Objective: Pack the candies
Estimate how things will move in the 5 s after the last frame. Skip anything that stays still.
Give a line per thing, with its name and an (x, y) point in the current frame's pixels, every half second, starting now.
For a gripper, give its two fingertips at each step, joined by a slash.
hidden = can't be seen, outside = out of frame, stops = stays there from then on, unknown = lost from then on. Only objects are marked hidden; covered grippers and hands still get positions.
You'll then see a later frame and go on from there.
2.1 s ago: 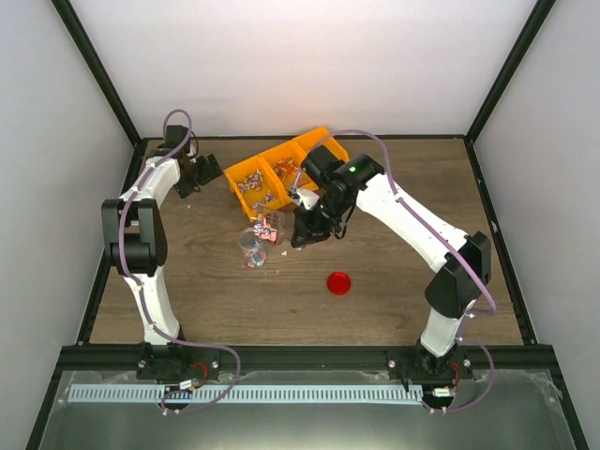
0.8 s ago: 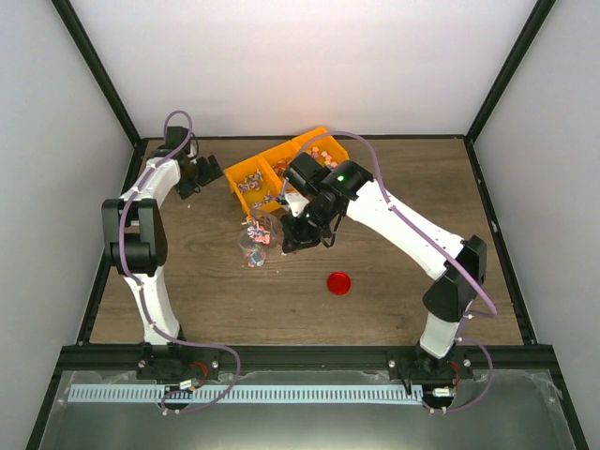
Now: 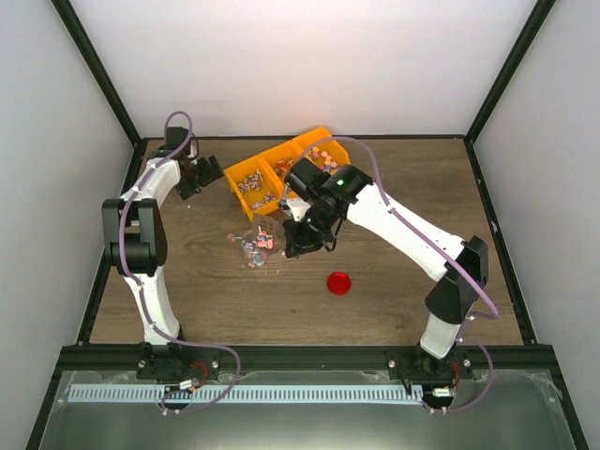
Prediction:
small lollipop candies: (262, 241) (265, 238) (266, 233) (264, 232) (262, 238) (261, 241) (261, 234) (256, 241) (252, 252) stops
robot's left gripper: (195, 190)/(220, 174) (195, 190)/(220, 174) (196, 191)/(221, 175) (196, 191)/(221, 175) (196, 192)/(221, 176) (196, 192)/(221, 177) (196, 194)/(221, 178) (193, 209)/(219, 194) (194, 226)/(220, 208) (195, 221)/(221, 204) (194, 216)/(221, 200)
robot's right gripper: (288, 255)/(291, 255) (289, 254)/(292, 253) (291, 248)/(294, 247) (288, 250)/(291, 249) (289, 251)/(292, 250) (288, 253)/(291, 253) (290, 247)/(293, 246) (293, 250)/(295, 250) (302, 245)/(304, 245) (295, 248)/(298, 248) (295, 241)/(297, 241)

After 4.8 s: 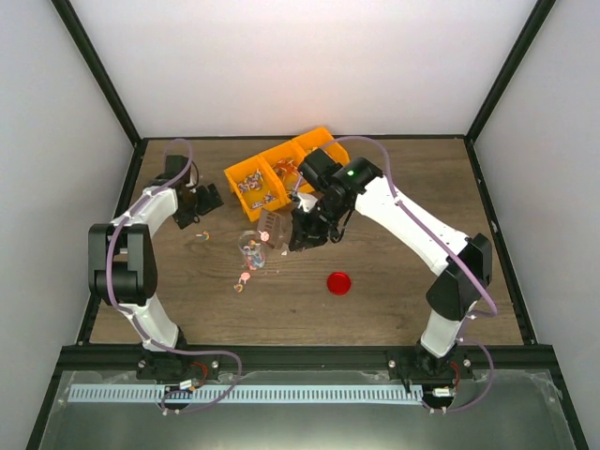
orange three-compartment bin: (286, 173) (286, 173) (286, 173) (286, 173) (286, 175) (286, 180) (287, 184) stops
translucent brown scoop: (274, 230) (275, 223) (272, 231) (280, 218) (301, 188) (311, 178) (321, 167) (326, 181) (328, 182) (330, 184) (328, 188)
colourful star candies: (322, 159) hidden (322, 159) (322, 159) (323, 163) (324, 172) (325, 181) stops
robot's left gripper: (194, 218)/(221, 202) (195, 216)/(222, 201) (196, 216)/(223, 201) (196, 214)/(223, 200) (201, 197)/(227, 182) (215, 193)/(235, 183) (225, 186)/(228, 185) stops
robot's right gripper: (291, 249)/(294, 249) (293, 240)/(296, 241) (288, 252)/(291, 252) (292, 243)/(295, 243) (323, 207)/(325, 209) (323, 183)/(325, 185) (335, 181)/(336, 183) (341, 205)/(342, 208) (346, 180)/(346, 183) (343, 182)/(344, 185) (336, 186)/(337, 189)

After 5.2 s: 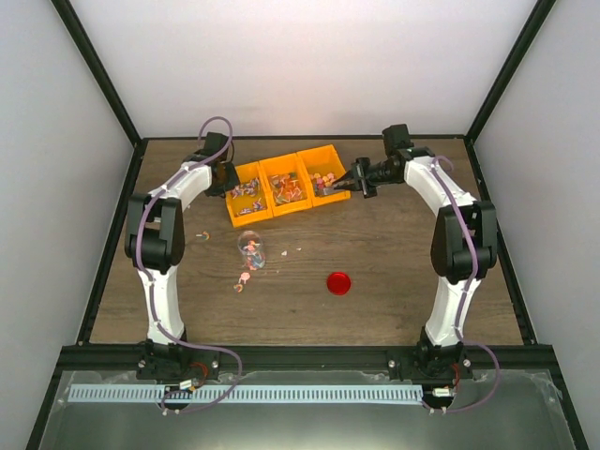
translucent brown scoop: (327, 188) (324, 182) (322, 179) (324, 187) (317, 166) (316, 165) (316, 165) (319, 171) (320, 168) (320, 157) (315, 159)
colourful star candies: (323, 181) (321, 175) (320, 170) (319, 169) (314, 159) (313, 158) (313, 159) (316, 165) (318, 163) (317, 153) (312, 157)
robot's right gripper: (334, 185)/(334, 188) (330, 183)/(331, 185) (326, 177)/(326, 179) (328, 183)/(328, 186) (319, 174)/(319, 176) (319, 181)/(319, 183) (320, 186)/(320, 187) (322, 192)/(322, 194) (325, 198)/(325, 200) (326, 180)/(326, 182) (330, 177)/(330, 178)

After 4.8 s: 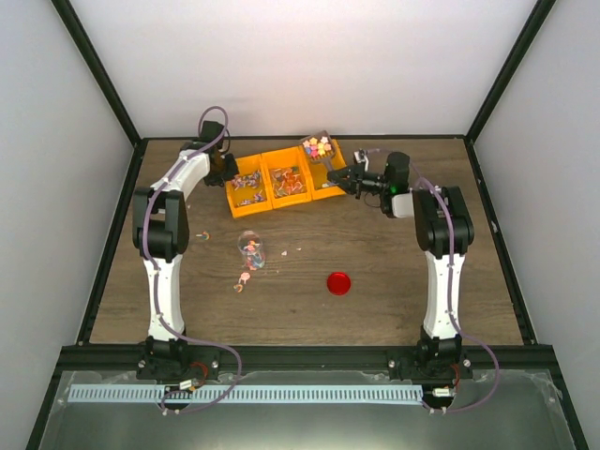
translucent brown scoop: (320, 150) (306, 177) (292, 204) (278, 226) (271, 232) (273, 234) (275, 233) (275, 229) stops
colourful star candies: (317, 147) (303, 175) (290, 203) (275, 226) (268, 232) (267, 236) (264, 237) (260, 237) (258, 244) (255, 243) (252, 245)
robot's left gripper: (228, 178)/(230, 177) (228, 179)/(230, 178) (229, 183)/(234, 181) (231, 189)/(236, 187) stops
robot's right gripper: (328, 175)/(328, 177) (328, 180)/(328, 182) (314, 220)/(315, 222) (302, 251)/(303, 252) (295, 258)/(297, 259) (290, 253)/(292, 254) (294, 257)/(296, 258) (293, 253)/(295, 254) (293, 255)/(295, 256) (292, 252)/(295, 252) (289, 251)/(292, 251)

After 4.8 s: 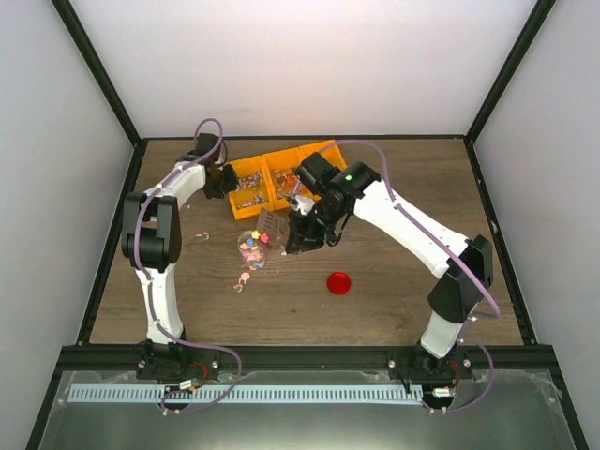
translucent brown scoop: (272, 229) (272, 229) (266, 233) (263, 234) (297, 189) (356, 212) (362, 213) (363, 215) (363, 218) stops
robot's left gripper: (228, 189)/(233, 186) (228, 189)/(234, 186) (228, 189)/(234, 186) (228, 189)/(234, 186) (226, 189)/(232, 186) (219, 189)/(229, 184) (224, 189)/(230, 187) (226, 188)/(228, 187) (230, 182)/(232, 181) (235, 178)/(241, 178) (214, 170)/(240, 166)
robot's right gripper: (288, 252)/(291, 252) (288, 250)/(291, 250) (283, 255)/(286, 255) (282, 257)/(285, 257) (305, 218)/(308, 218) (357, 237)/(358, 239) (363, 225)/(365, 232) (365, 223)/(372, 234) (369, 243)/(381, 259) (358, 252)/(377, 265) (342, 282)/(355, 285)

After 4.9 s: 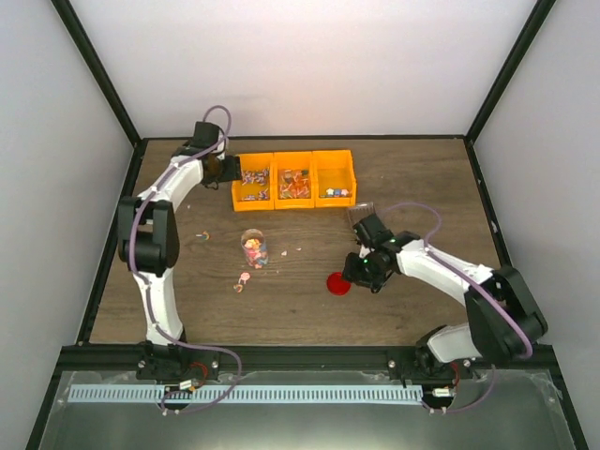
red jar lid: (338, 283) (338, 283) (340, 283) (311, 245) (294, 211) (283, 183) stops
robot's left gripper: (218, 175)/(240, 172) (207, 170)/(237, 164) (205, 178)/(236, 172) (214, 176)/(241, 166) (251, 166)/(257, 158) (273, 172)/(268, 165) (282, 182)/(277, 177) stops
robot's right gripper: (342, 278)/(356, 281) (347, 285)/(355, 287) (350, 285)/(351, 285) (326, 256)/(327, 257) (295, 198)/(296, 199) (285, 183)/(285, 184) stops

